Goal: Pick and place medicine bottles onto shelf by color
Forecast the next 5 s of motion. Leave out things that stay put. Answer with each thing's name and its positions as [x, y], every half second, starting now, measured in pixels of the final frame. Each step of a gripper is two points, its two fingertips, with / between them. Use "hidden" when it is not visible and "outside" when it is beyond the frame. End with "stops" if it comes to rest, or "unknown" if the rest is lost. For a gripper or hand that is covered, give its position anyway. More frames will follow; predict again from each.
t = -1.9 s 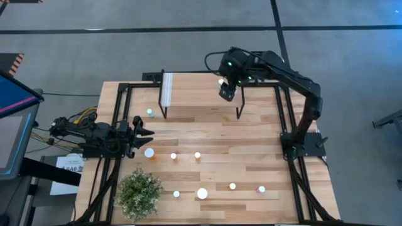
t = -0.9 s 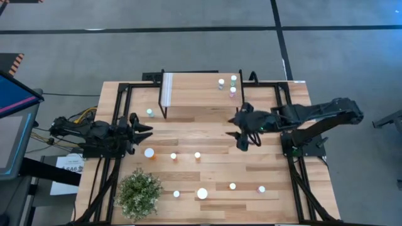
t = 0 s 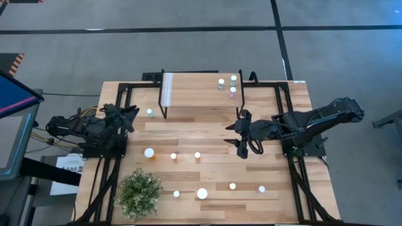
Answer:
teal medicine bottle: [150, 113] [150, 113] [150, 113] hidden hidden hidden hidden hidden hidden [157, 84] [173, 81]
robot's left gripper: [137, 106]/[139, 108] [136, 105]/[138, 107] [141, 110]/[147, 113] [141, 110]/[149, 113] [145, 109]/[153, 113] [148, 110]/[155, 114] [149, 111]/[154, 113] [148, 110]/[151, 111] [143, 97]/[146, 98] [156, 82]/[159, 85] [173, 80]/[176, 83]

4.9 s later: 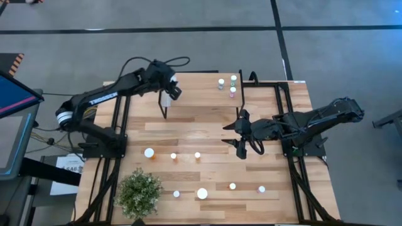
orange medicine bottle: [198, 157] [198, 157] [198, 157] [198, 157] [198, 157] [198, 157] [198, 157] [198, 157] [198, 157] [196, 153] [192, 132]
robot's left gripper: [173, 79]/[176, 82] [173, 81]/[176, 84] [172, 80]/[177, 85] [162, 77]/[167, 82] [159, 101]/[162, 108] [162, 124]/[162, 131] stops
robot's right gripper: [221, 140]/[223, 129] [221, 140]/[223, 129] [221, 141]/[223, 129] [222, 142]/[223, 130] [215, 159]/[215, 146] [200, 158]/[203, 148] [196, 158]/[198, 148] [196, 160]/[198, 151] [195, 158]/[197, 152] [194, 154]/[195, 149] [189, 133]/[190, 127]

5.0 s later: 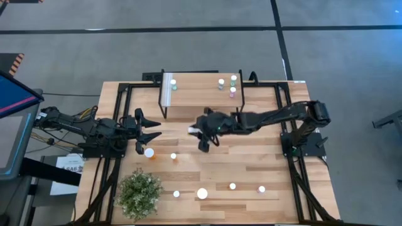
orange medicine bottle: [192, 132] [193, 102] [193, 94] [192, 87] [193, 89] [194, 94] stops
robot's right gripper: [189, 133]/[190, 127] [190, 103]/[192, 97] [193, 86]/[196, 82] [189, 87]/[192, 83] [192, 88]/[195, 83] [192, 89]/[196, 83] [192, 86]/[197, 82] [195, 84]/[201, 80] [192, 88]/[199, 85] stops

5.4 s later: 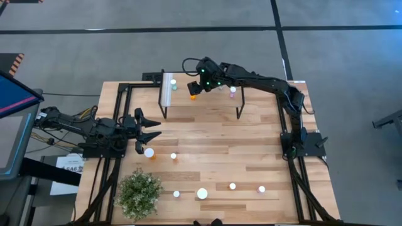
orange medicine bottle: [193, 94] [193, 94] [193, 94] [194, 95] [195, 94] [197, 93] [199, 93] hidden hidden [195, 90] [184, 109]
gray-blue medicine bottle: [221, 84] [221, 84] [221, 84] hidden hidden hidden hidden [222, 73] stops
robot's right gripper: [191, 90]/[199, 88] [190, 90]/[199, 88] [190, 90]/[199, 88] [189, 92]/[198, 90] [191, 91]/[200, 89] [192, 94]/[201, 92] [193, 96]/[201, 92] [196, 98]/[203, 92] [199, 96]/[201, 94] [196, 96]/[199, 93] [183, 117]/[185, 112]

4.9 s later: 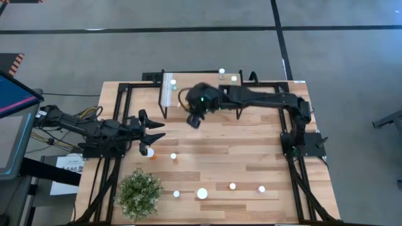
orange medicine bottle: [184, 106] [183, 121] [183, 132] [182, 133] [182, 133] [182, 134] [181, 132] [177, 123] [173, 113] [171, 104] [171, 98]
robot's left gripper: [165, 125]/[166, 133] [167, 125]/[168, 134] [172, 125]/[173, 135] [174, 123]/[175, 137] [178, 122]/[179, 136] [183, 124]/[184, 136] [183, 126]/[184, 133] [183, 127]/[184, 132] [173, 115]/[175, 119] [170, 95]/[173, 98] [173, 91]/[176, 93]
robot's right gripper: [185, 111]/[187, 107] [184, 125]/[186, 121] [183, 137]/[183, 132] [182, 138]/[182, 133] [181, 138]/[182, 133] [182, 138]/[182, 133] [182, 139]/[182, 134] [182, 140]/[182, 132] [193, 131]/[196, 120] [205, 129]/[209, 118] [204, 132]/[208, 121]

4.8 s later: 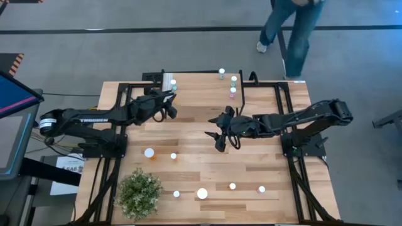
robot's left gripper: [172, 91]/[175, 94] [172, 90]/[175, 92] [172, 90]/[176, 94] [170, 88]/[176, 93] [166, 89]/[172, 96] [167, 112]/[169, 121] [168, 127]/[168, 137] stops
robot's right gripper: [205, 132]/[209, 121] [204, 132]/[208, 121] [204, 132]/[208, 121] [204, 132]/[208, 121] [204, 132]/[208, 121] [204, 134]/[208, 123] [203, 149]/[205, 136] [191, 162]/[191, 150] [182, 166]/[182, 154] stops

